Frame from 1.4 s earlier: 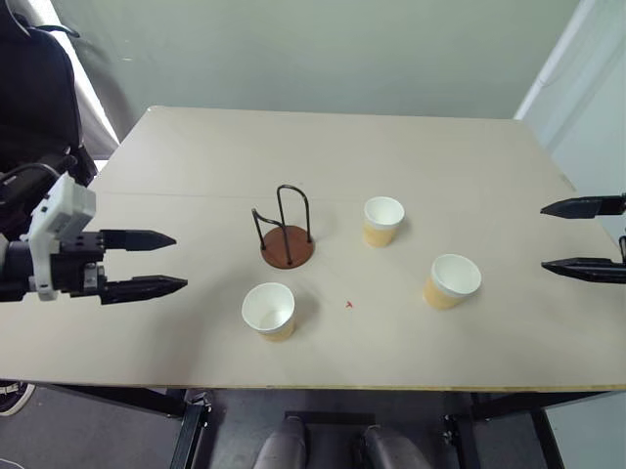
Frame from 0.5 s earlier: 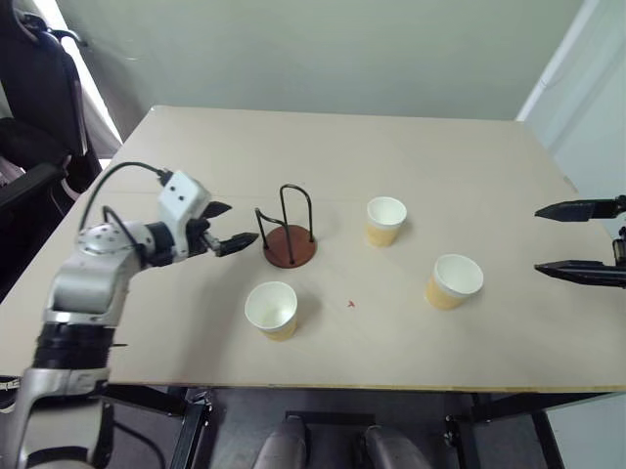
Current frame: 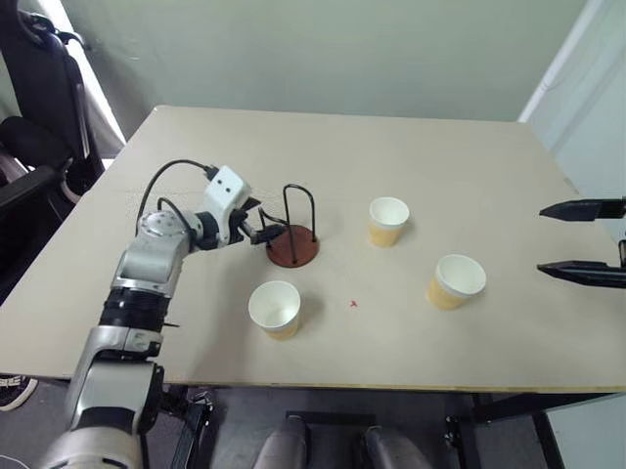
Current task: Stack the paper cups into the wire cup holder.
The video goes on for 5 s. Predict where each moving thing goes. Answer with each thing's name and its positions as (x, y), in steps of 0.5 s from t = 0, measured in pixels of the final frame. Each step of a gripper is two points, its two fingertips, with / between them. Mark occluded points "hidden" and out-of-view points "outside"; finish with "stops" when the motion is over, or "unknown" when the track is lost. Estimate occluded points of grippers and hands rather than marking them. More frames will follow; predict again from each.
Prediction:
wire cup holder with wooden base: (288, 232) (311, 251) (334, 271) (354, 291) (350, 301) (346, 311) stops
yellow and white paper cup: (457, 281) (457, 281) (457, 281) (457, 281) (457, 281) (457, 281) (457, 281) (457, 281) (457, 281) (457, 281) (454, 257)
left gripper: (261, 202)/(286, 229) (294, 222)/(309, 241) (326, 241)/(332, 253) (356, 264)/(354, 270) (360, 267)/(354, 289) (364, 270)/(354, 308) (349, 264)/(333, 301) (324, 251)/(314, 292) (255, 237)/(248, 286) (220, 237)/(218, 289) (214, 246)/(216, 295)
right gripper: (539, 213)/(536, 267) (539, 213)/(535, 267) (539, 214)/(535, 267) (543, 212)/(536, 266) (545, 211)/(537, 265) (547, 209)/(538, 264) (544, 211)/(535, 265) (526, 218)/(520, 272) (478, 251)/(479, 303) (453, 274)/(454, 308) (458, 259)/(448, 277)

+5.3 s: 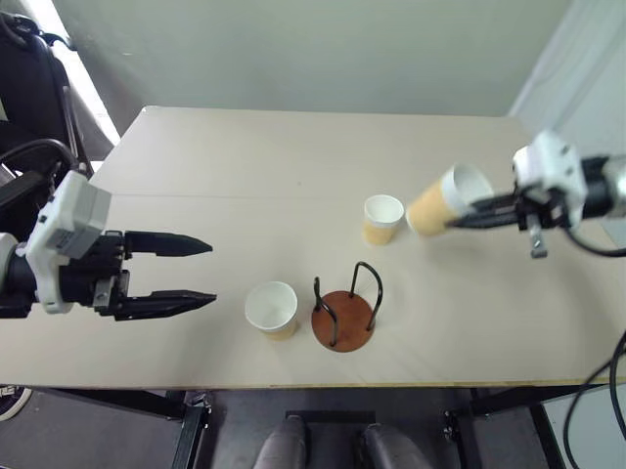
yellow and white paper cup: (449, 200) (409, 237) (370, 274) (346, 292) (338, 309) stops
yellow and white paper cup: (385, 221) (385, 221) (385, 221) (385, 221) (385, 221) (383, 220) (377, 201) (363, 202) (341, 261) (339, 282) (338, 303)
left gripper: (213, 249)/(217, 297) (215, 252)/(219, 300) (217, 255)/(220, 304) (217, 255)/(221, 304) (218, 257)/(222, 306) (218, 262)/(224, 311) (216, 262)/(223, 311) (219, 259)/(224, 309) (224, 259)/(228, 307) (221, 263)/(225, 312) (227, 274)/(227, 322)
right gripper: (468, 205)/(446, 224) (424, 228)/(415, 259) (379, 251)/(384, 294) (353, 231)/(375, 291) (364, 209)/(378, 261) (376, 212)/(378, 239) (383, 204)/(378, 215) (380, 202)/(373, 218) (354, 264)/(352, 279) (345, 268)/(355, 296) (366, 256)/(389, 304)

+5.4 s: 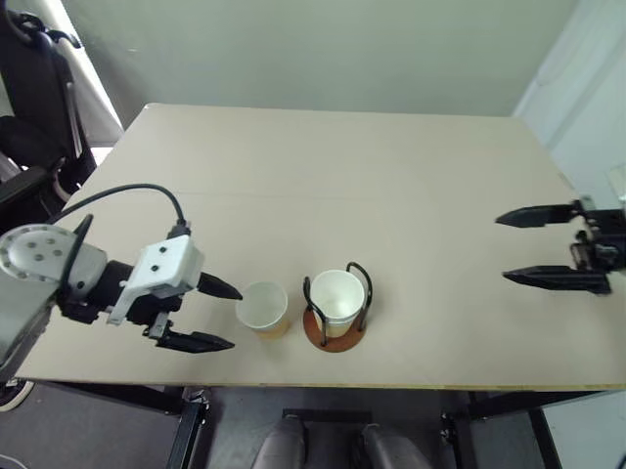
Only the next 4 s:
yellow and white paper cup: (270, 311) (270, 306) (269, 300) (281, 248) (351, 226) (348, 269) (348, 281) (347, 291) (347, 297)
left gripper: (243, 298)/(235, 345) (252, 301)/(245, 335) (258, 300)/(257, 318) (273, 250)/(276, 260) (335, 223)/(338, 238) (335, 270)/(334, 282) (304, 253)/(301, 277) (268, 227)/(261, 266) (233, 225)/(224, 271)
right gripper: (495, 221)/(502, 274) (512, 221)/(514, 282) (513, 222)/(512, 288) (518, 218)/(515, 287) (520, 213)/(515, 283) (525, 221)/(516, 291) (527, 222)/(520, 289) (530, 224)/(525, 286) (533, 224)/(532, 280)

